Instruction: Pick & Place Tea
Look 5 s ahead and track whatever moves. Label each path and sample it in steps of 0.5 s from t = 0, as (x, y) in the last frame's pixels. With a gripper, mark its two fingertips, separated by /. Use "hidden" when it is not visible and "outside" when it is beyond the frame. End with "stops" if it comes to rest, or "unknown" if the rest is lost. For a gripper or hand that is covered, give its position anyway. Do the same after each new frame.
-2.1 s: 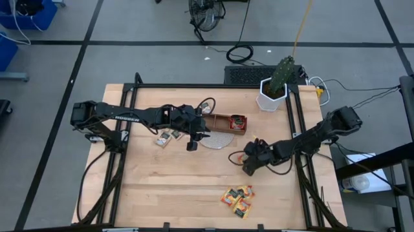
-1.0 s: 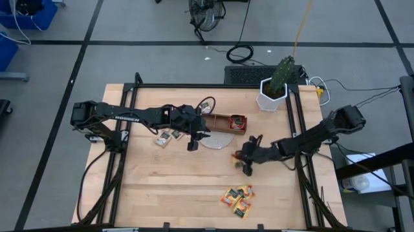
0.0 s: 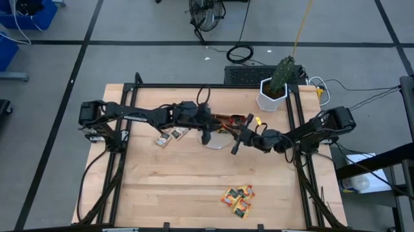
yellow tea packet: (222, 130) (222, 128) (222, 128) (223, 128) (223, 128) (222, 128) (222, 127) (220, 119) (215, 115) (224, 120) (223, 120)
robot's left gripper: (223, 122)/(223, 126) (224, 122)/(224, 126) (223, 123)/(224, 128) (226, 123)/(226, 132) (224, 122)/(225, 132) (225, 121)/(226, 130) (224, 125)/(224, 126) (219, 118)/(219, 118) (215, 113)/(215, 113) (225, 115)/(225, 115) (224, 115)/(224, 115)
robot's right gripper: (223, 126)/(224, 125) (223, 125)/(223, 125) (223, 126)/(223, 125) (222, 127)/(222, 127) (223, 125)/(223, 125) (223, 125)/(223, 125) (222, 126)/(223, 125) (225, 127)/(228, 122) (237, 127)/(240, 123) stops

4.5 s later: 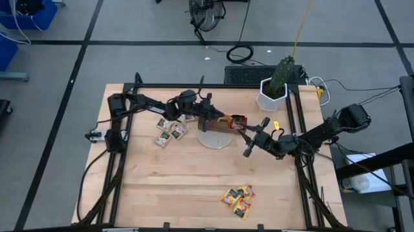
robot's left gripper: (225, 115)/(225, 115) (224, 115)/(224, 115) (224, 112)/(224, 114) (222, 108)/(223, 111) (224, 111)/(225, 117) (220, 112)/(221, 117) (219, 114)/(220, 119) (220, 119)/(220, 124) (221, 118)/(221, 123) (219, 119)/(218, 123) (224, 127)/(224, 127)

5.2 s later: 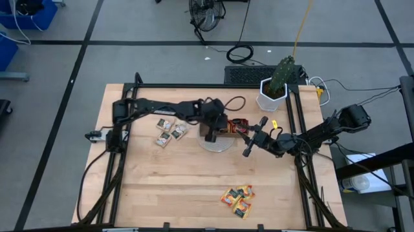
robot's left gripper: (225, 128)/(225, 128) (222, 133)/(222, 133) (221, 131)/(221, 131) (222, 124)/(221, 124) (221, 124)/(221, 124) (221, 125)/(221, 125) (222, 133)/(222, 133) (209, 143)/(208, 144) (203, 143)/(202, 145) (201, 150)/(200, 151) (201, 151)/(200, 153)
robot's right gripper: (236, 128)/(238, 124) (235, 129)/(238, 125) (235, 129)/(238, 125) (235, 129)/(237, 125) (235, 129)/(237, 125) (235, 129)/(237, 125) (235, 130)/(237, 126) (238, 159)/(238, 154) (239, 183)/(241, 172) (250, 192)/(255, 185) (247, 190)/(252, 185)

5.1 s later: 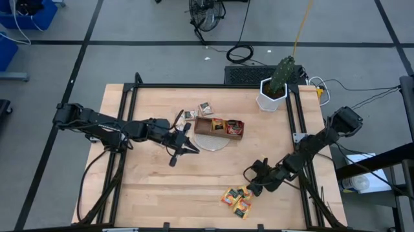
yellow tea packet: (245, 192) (244, 191) (243, 189) (242, 188) (234, 166) (226, 144) (219, 122) stops
robot's left gripper: (201, 151)/(200, 153) (201, 151)/(200, 153) (201, 151)/(200, 152) (201, 150)/(200, 152) (205, 136)/(205, 138) (209, 123)/(210, 125) (214, 127)/(214, 128) (214, 125)/(215, 127) (213, 120)/(215, 128) stops
robot's right gripper: (246, 188)/(251, 183) (247, 191)/(250, 185) (248, 192)/(250, 188) (246, 186)/(246, 186) (238, 141)/(238, 141) (225, 125)/(225, 125) stops

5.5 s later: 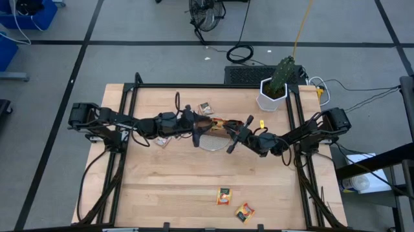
yellow tea packet: (219, 123) (219, 123) (219, 123) (217, 123) (215, 124) (213, 126) (213, 126) (212, 130) (209, 124) (217, 124) (217, 126)
robot's left gripper: (211, 118)/(214, 125) (212, 118)/(214, 126) (213, 117)/(215, 125) (214, 121)/(215, 124) (215, 126)/(215, 126) (209, 126)/(209, 126) (208, 124)/(208, 124) (209, 128)/(209, 128) (208, 123)/(208, 123) (214, 120)/(214, 120) (219, 122)/(219, 122)
robot's right gripper: (223, 123)/(223, 123) (223, 123)/(223, 123) (223, 123)/(223, 123) (223, 123)/(223, 123) (223, 123)/(223, 123) (225, 121)/(226, 120) (218, 140)/(218, 140) (221, 124)/(221, 124) (228, 120)/(228, 120) (242, 119)/(242, 119) (248, 121)/(248, 121)

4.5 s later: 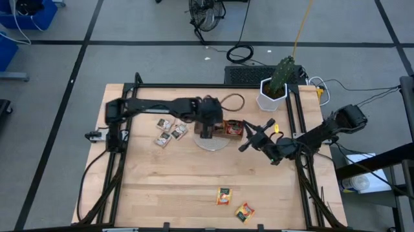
robot's left gripper: (214, 120)/(214, 120) (219, 122)/(219, 122) (217, 121)/(217, 122) (218, 120)/(218, 121) (216, 111)/(216, 118) (214, 114)/(214, 123) (207, 126)/(206, 135) (203, 124)/(203, 133) (202, 126)/(202, 135) (201, 127)/(200, 136) (202, 122)/(202, 131)
robot's right gripper: (242, 119)/(242, 119) (248, 121)/(248, 121) (248, 120)/(248, 120) (248, 120)/(248, 120) (248, 120)/(248, 120) (247, 124)/(247, 124) (243, 153)/(244, 153) (245, 175)/(251, 164) (238, 187)/(240, 181) (246, 204)/(251, 201) (251, 207)/(256, 204)

